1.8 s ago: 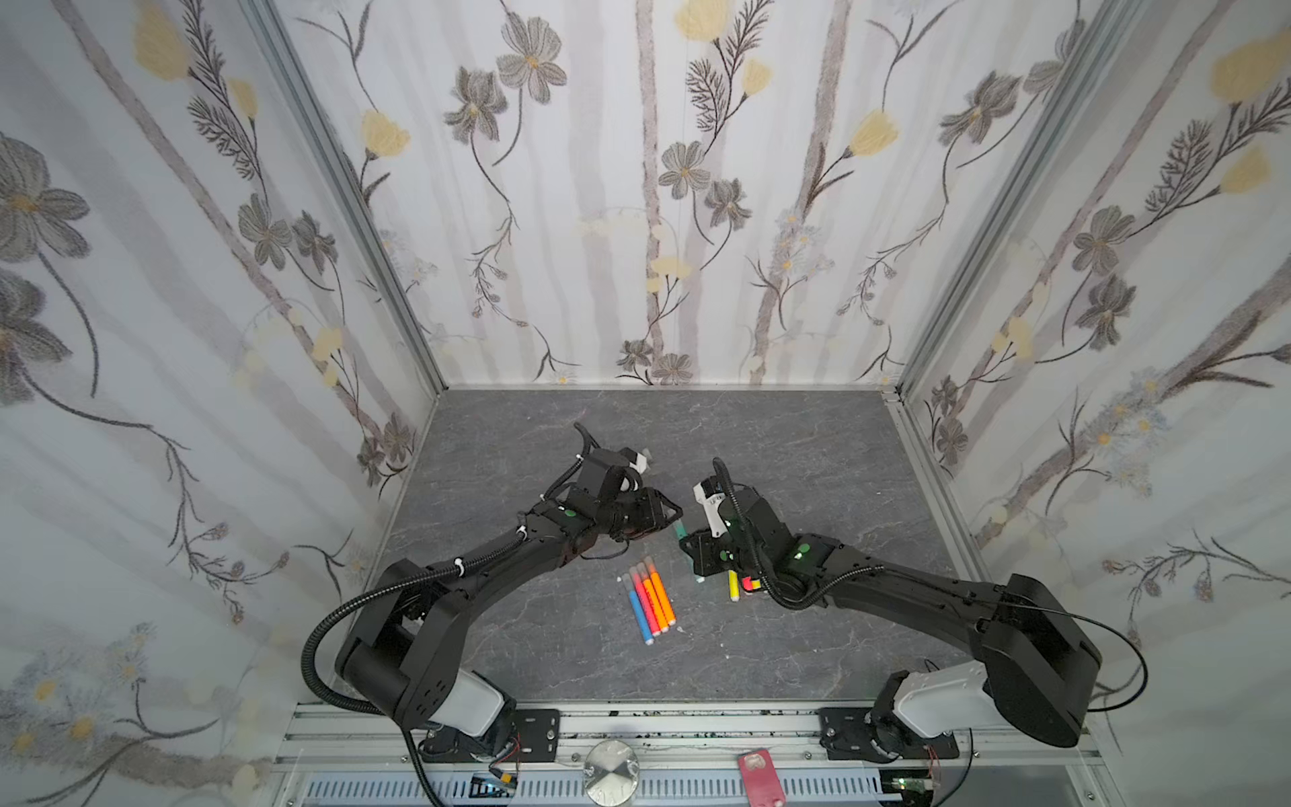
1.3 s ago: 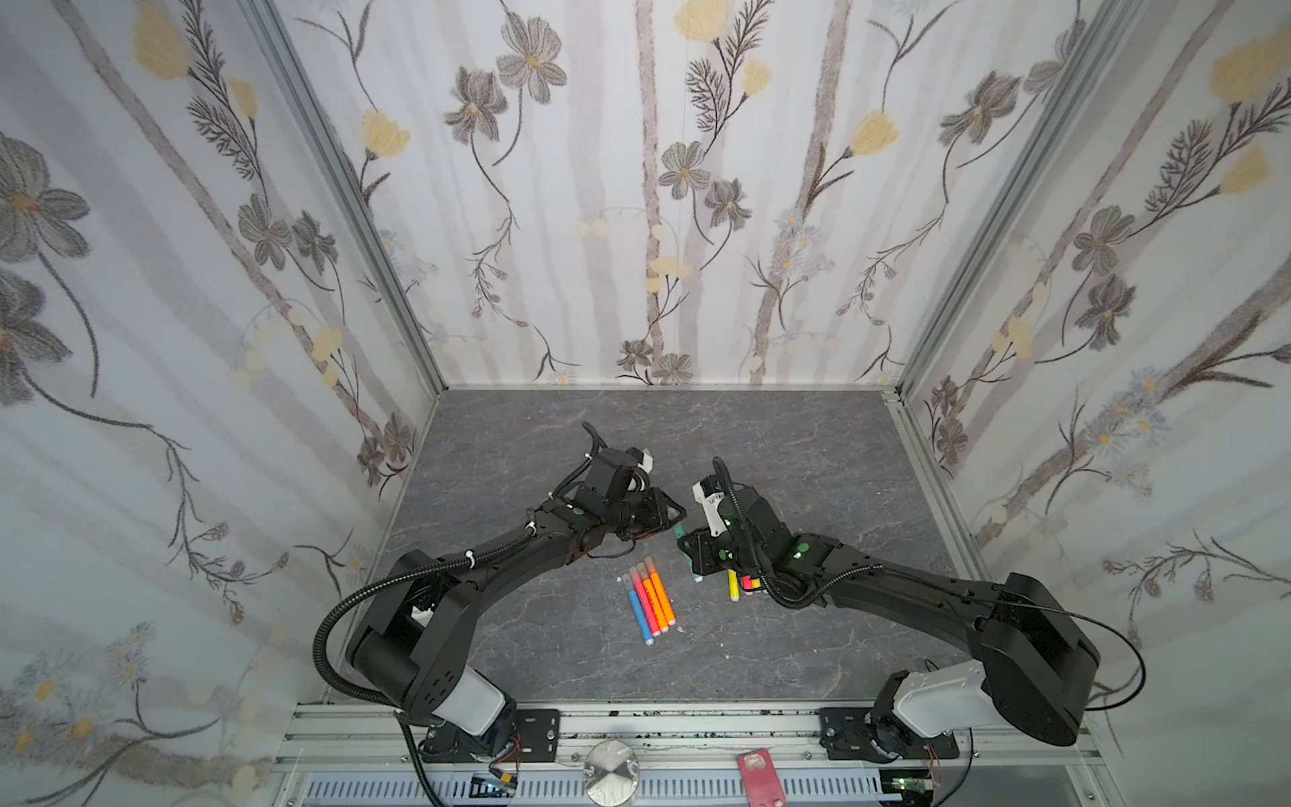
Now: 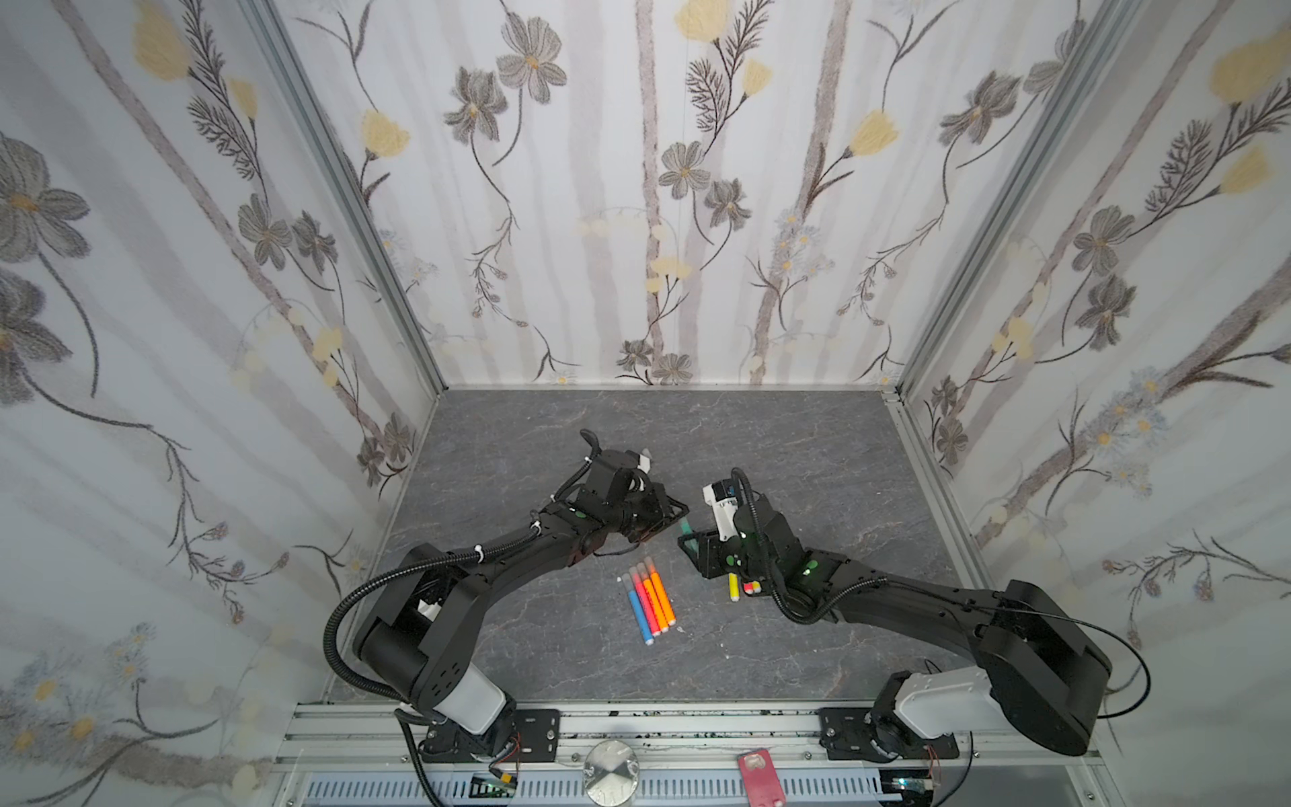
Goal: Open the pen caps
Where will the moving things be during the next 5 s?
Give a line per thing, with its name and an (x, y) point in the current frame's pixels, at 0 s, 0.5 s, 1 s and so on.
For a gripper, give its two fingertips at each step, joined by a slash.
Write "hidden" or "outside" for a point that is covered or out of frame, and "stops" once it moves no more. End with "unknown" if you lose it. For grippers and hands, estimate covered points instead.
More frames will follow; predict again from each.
green pen: (694, 545) (696, 543) (698, 543) (707, 555) (712, 563) hidden hidden hidden (720, 571) stops
translucent greenish pen cap: (682, 514) (682, 510) (676, 502) (624, 497) (589, 498) (577, 508) (577, 508) (583, 496) (601, 482) (609, 479) (615, 476)
left gripper: (686, 510)/(680, 516) (688, 506)/(680, 512) (682, 492)/(674, 498) (628, 486)/(620, 495) (591, 487)/(582, 497) (579, 498)/(571, 508) (579, 498)/(571, 508) (585, 486)/(577, 496) (601, 474)/(595, 484) (609, 475)/(603, 483) (616, 470)/(609, 479)
right gripper: (684, 543)/(696, 539) (686, 543)/(698, 539) (690, 545)/(702, 539) (700, 557)/(712, 554) (707, 566)/(719, 564) (708, 570)/(720, 568) (710, 573)/(724, 571) (708, 573)/(726, 571) (706, 555)/(724, 553) stops

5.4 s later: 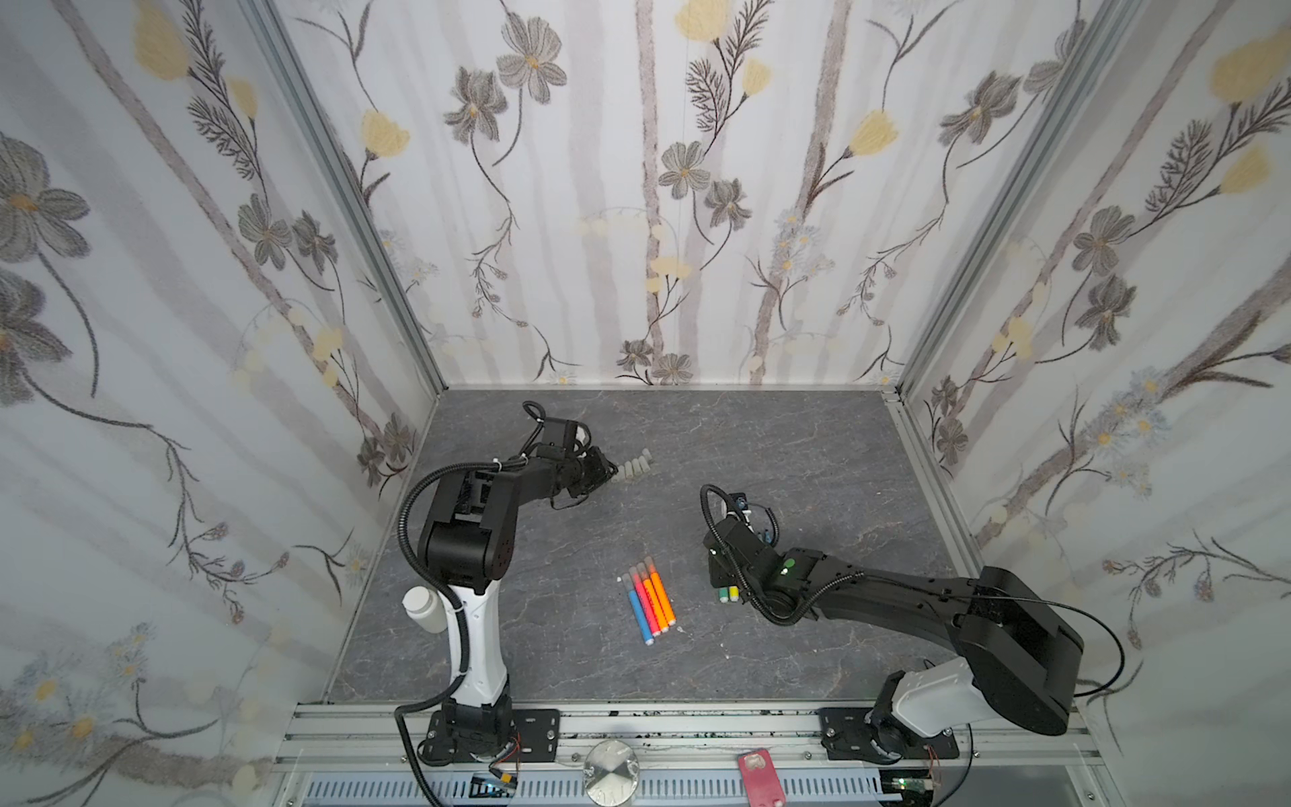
orange pen: (662, 595) (662, 595) (662, 595) (664, 593) (667, 590) (679, 565) (675, 549) stops
translucent orange pen cap: (650, 565) (650, 565) (650, 565) hidden hidden (666, 527) stops
left gripper: (617, 468)/(609, 480) (603, 461)/(593, 475) (585, 488)/(577, 502) (587, 492)/(578, 506) (592, 492)/(582, 506) (641, 504)/(631, 518) (668, 508)/(658, 522) stops
right gripper: (708, 559)/(726, 557) (672, 570)/(691, 566) (652, 585)/(670, 579) (653, 586)/(669, 581) (657, 585)/(670, 581) (671, 559)/(683, 555) (667, 543)/(679, 539) stops

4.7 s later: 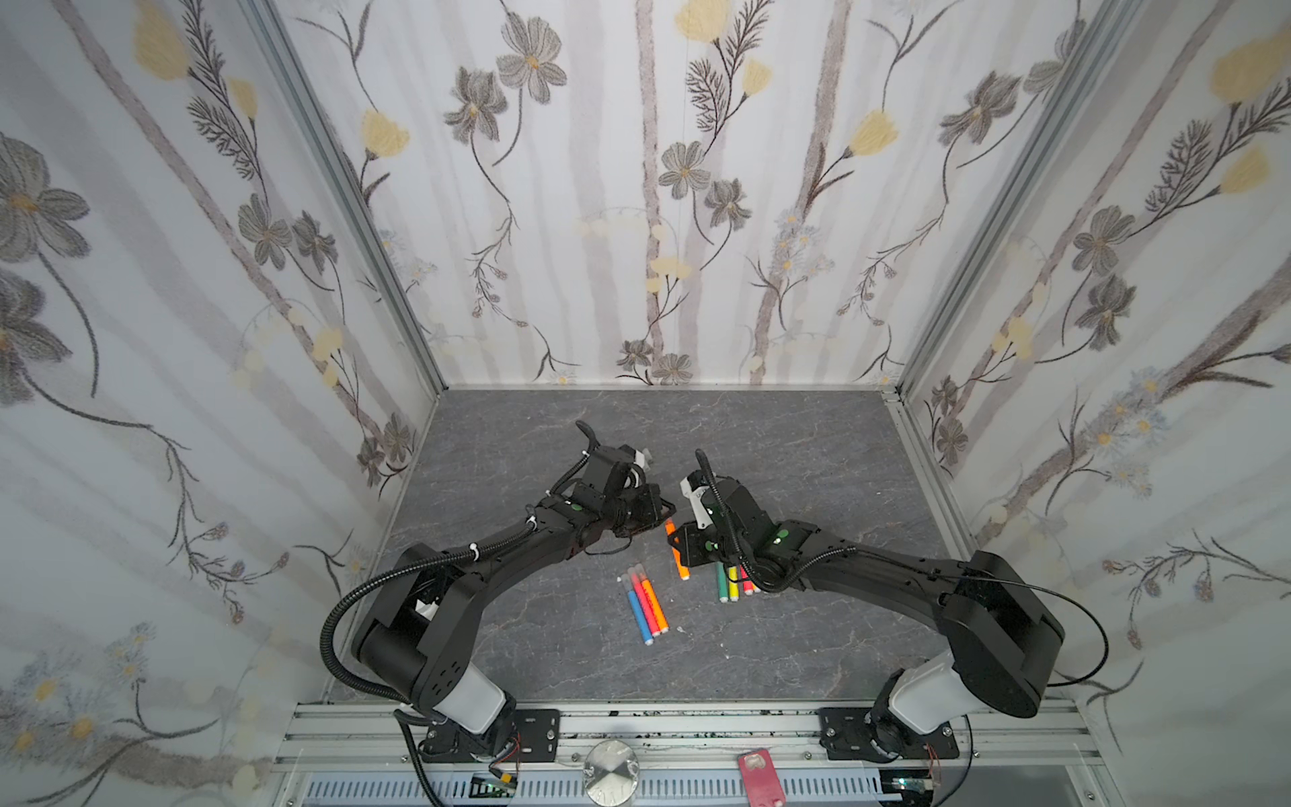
orange pen: (676, 547) (680, 551) (681, 542) (685, 541) (691, 555) (698, 565) (707, 568) stops
translucent orange pen cap: (668, 514) (668, 521) (668, 511) (665, 502) (636, 487) (591, 490) (570, 503) (569, 502) (573, 494) (582, 489) (595, 485)
left gripper: (674, 508)/(666, 516) (674, 512)/(666, 521) (674, 505)/(666, 513) (671, 495)/(663, 504) (642, 477)/(634, 485) (595, 480)/(587, 488) (572, 493)/(564, 501) (572, 492)/(564, 500) (577, 484)/(569, 492) (586, 480)/(578, 488) (598, 478)/(590, 486)
right gripper: (670, 541)/(682, 537) (670, 545)/(682, 541) (673, 540)/(685, 536) (677, 542)/(689, 536) (685, 556)/(697, 551) (690, 565)/(702, 561) (699, 569)/(711, 567) (700, 572)/(713, 570) (699, 571)/(715, 569) (699, 565)/(717, 563) (704, 560)/(722, 558)

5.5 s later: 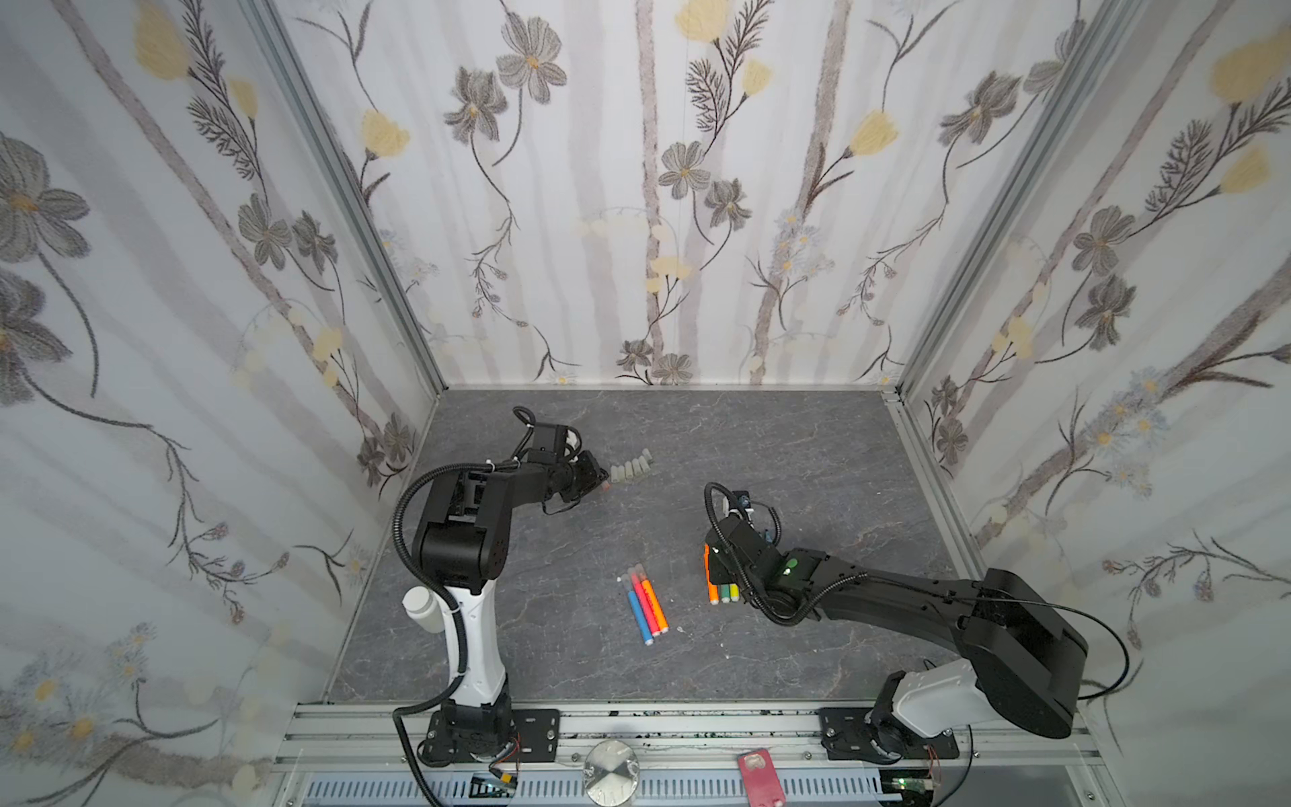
orange pen: (654, 601) (654, 601) (654, 601) (654, 601) (658, 599) (663, 598) (668, 577) (673, 552) stops
translucent orange pen cap: (641, 573) (641, 573) (641, 573) (641, 573) hidden hidden hidden (660, 514) (662, 517) stops
left gripper: (609, 476)/(601, 484) (601, 477)/(592, 487) (592, 478)/(583, 490) (579, 490)/(569, 504) (578, 489)/(568, 503) (577, 488)/(567, 503) (608, 500)/(598, 514) (648, 514)/(638, 528) (663, 514)/(653, 528) (671, 513)/(661, 524) (675, 514)/(666, 523)
right gripper: (708, 555)/(726, 553) (684, 566)/(702, 563) (660, 578)/(678, 573) (644, 591)/(662, 585) (648, 592)/(664, 586) (653, 593)/(665, 587) (658, 571)/(670, 566) (664, 544)/(677, 540) stops

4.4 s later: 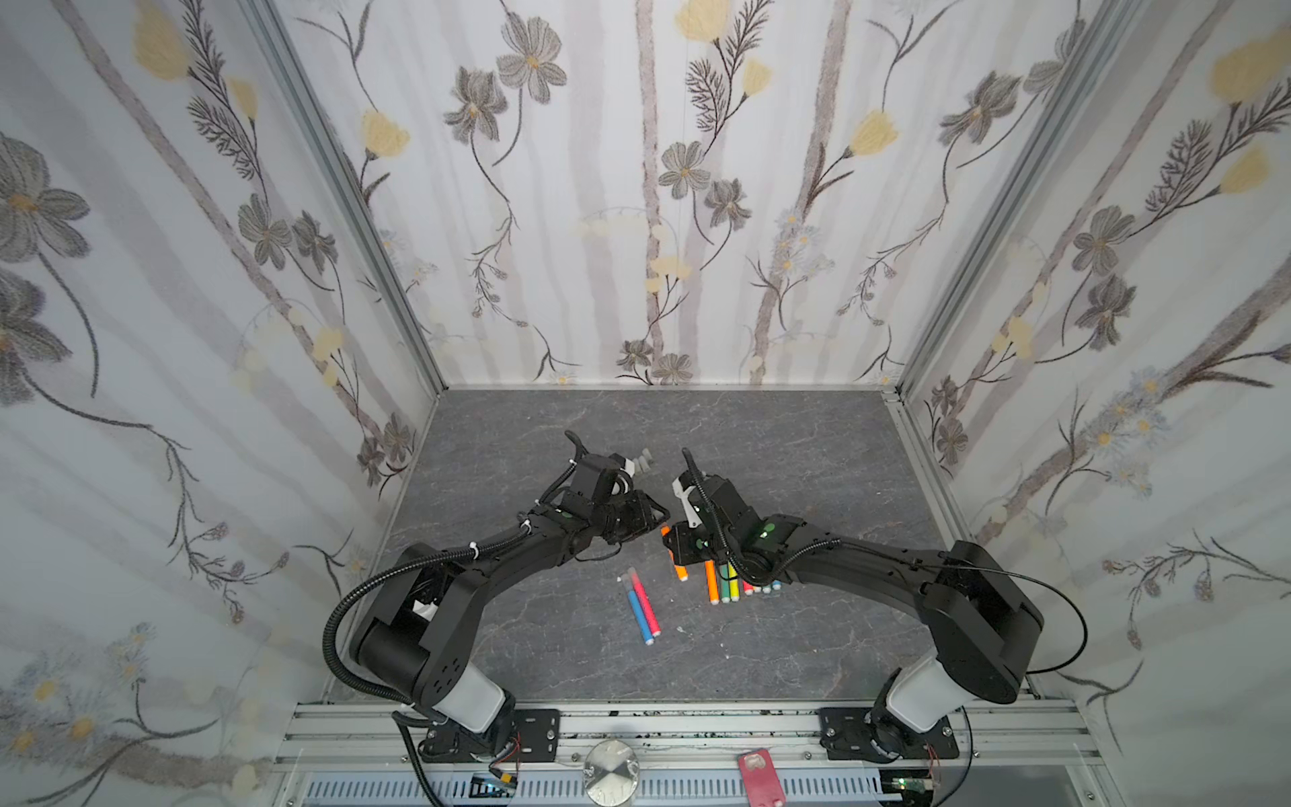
orange pen: (674, 549) (677, 550) (681, 550) (684, 546) (687, 542) (690, 555) (693, 566) stops
translucent orange pen cap: (664, 521) (668, 521) (672, 520) (674, 514) (675, 509) (649, 489) (615, 481) (580, 500) stops
left gripper: (670, 512)/(660, 525) (674, 514)/(665, 523) (678, 514)/(670, 522) (680, 509)/(672, 517) (681, 505)/(673, 513) (654, 482)/(646, 491) (619, 473)/(611, 481) (584, 491)/(576, 500) stops
right gripper: (664, 541)/(676, 537) (667, 541)/(679, 537) (670, 540)/(682, 536) (674, 539)/(686, 535) (677, 537)/(689, 533) (681, 554)/(693, 549) (685, 568)/(697, 563) stops

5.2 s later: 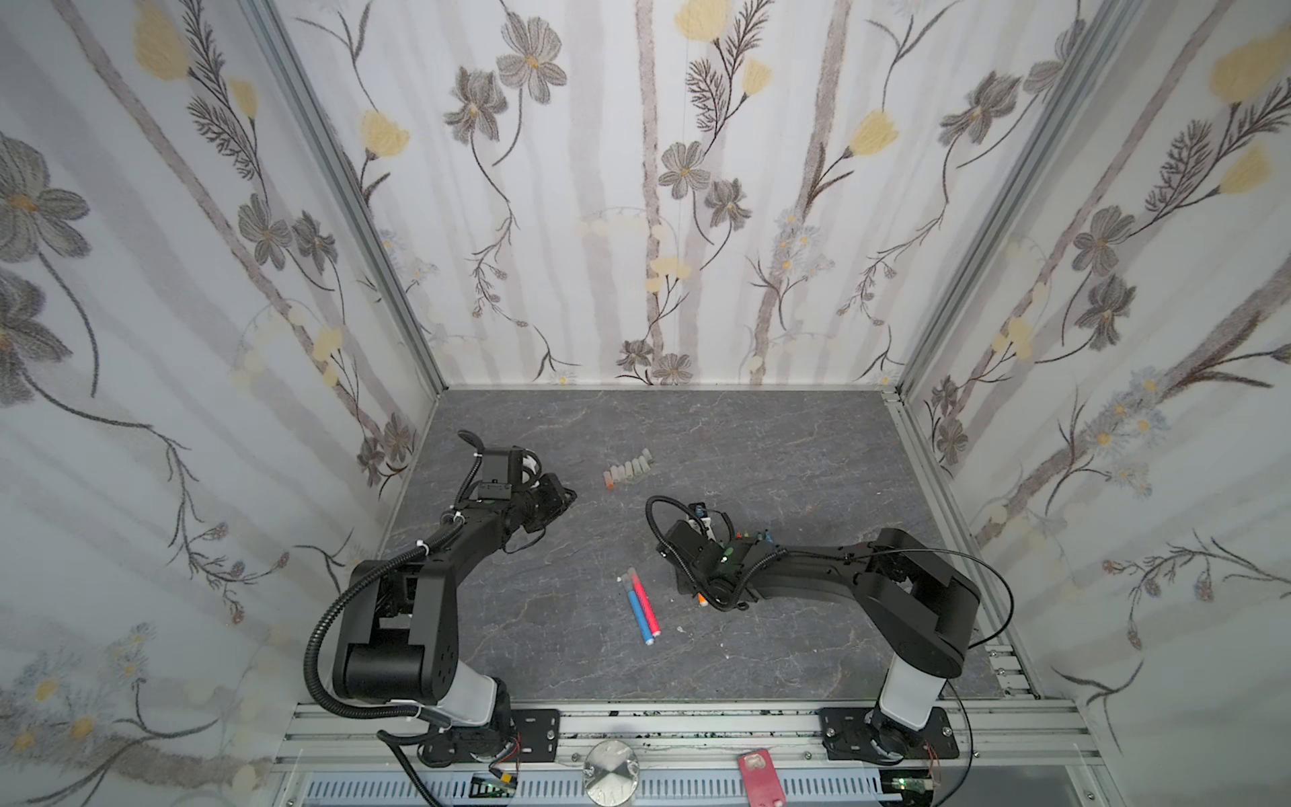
translucent orange pen cap: (573, 502) (587, 491) (598, 486) (599, 483) (599, 482) (599, 482) (599, 482) (599, 482) (599, 482) (599, 482) hidden
pink pen: (645, 603) (645, 603) (645, 603) (645, 603) (645, 603) (645, 603) (645, 603) (648, 602) (654, 599) (662, 563) (659, 552)
left gripper: (577, 494)/(569, 502) (591, 484)/(583, 492) (602, 485)/(593, 491) (603, 480)/(595, 489) (595, 482)/(586, 493) (585, 487)/(576, 499) (575, 491)/(565, 505) (573, 494)/(563, 508) (573, 494)/(563, 508) (601, 504)/(591, 518) (633, 507)/(623, 521)
right gripper: (686, 573)/(704, 571) (692, 550)/(710, 548) (697, 542)/(715, 540) (698, 546)/(716, 544) (681, 560)/(699, 557) (660, 576)/(679, 571) (640, 592)/(658, 586) (638, 598)/(652, 592) (643, 597)/(656, 591) (656, 563)/(668, 559) (653, 553)/(665, 549)

